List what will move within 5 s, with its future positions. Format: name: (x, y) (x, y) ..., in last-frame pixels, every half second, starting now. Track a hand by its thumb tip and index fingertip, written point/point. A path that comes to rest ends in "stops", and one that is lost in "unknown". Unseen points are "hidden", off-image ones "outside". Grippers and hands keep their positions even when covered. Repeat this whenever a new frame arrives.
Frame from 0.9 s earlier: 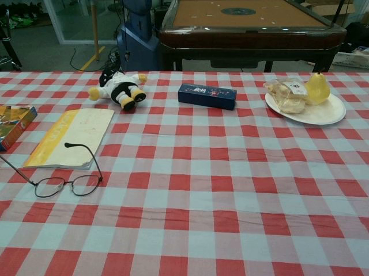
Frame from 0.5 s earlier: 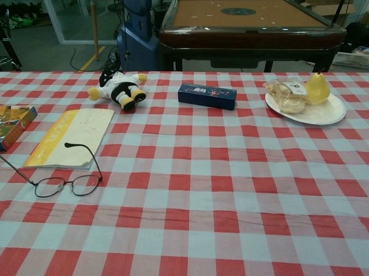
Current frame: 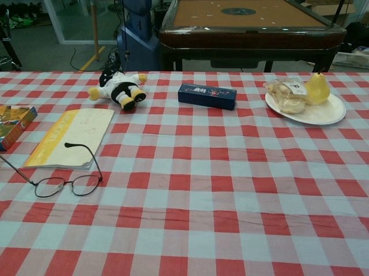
black wire-frame eyeglasses: (60, 174) (60, 174) (60, 174) (60, 174) (65, 174) (68, 174) (74, 173) (76, 172) (76, 173) (76, 173) (80, 180)
left robot hand: outside outside outside outside (6, 198)/(40, 153) (52, 201)/(82, 154) (74, 210)/(102, 161) (46, 196)/(76, 144) (42, 215)/(73, 164) (45, 214)/(77, 162) (44, 219)/(85, 165)

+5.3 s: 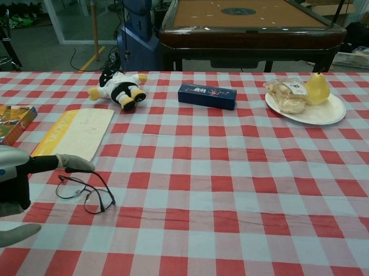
black wire-frame eyeglasses: (87, 190) (89, 190) (89, 190) (88, 189) (87, 188) (86, 187) (86, 189) (85, 192) (82, 197) stops
left robot hand: (40, 227)/(94, 169) (46, 190)/(94, 146) (44, 177)/(112, 149) (60, 206)/(122, 181) (66, 200)/(116, 176) (68, 198)/(111, 177) (60, 194)/(103, 173) (45, 192)/(89, 170) (44, 202)/(85, 181) (43, 200)/(83, 179) (25, 168)/(58, 142)

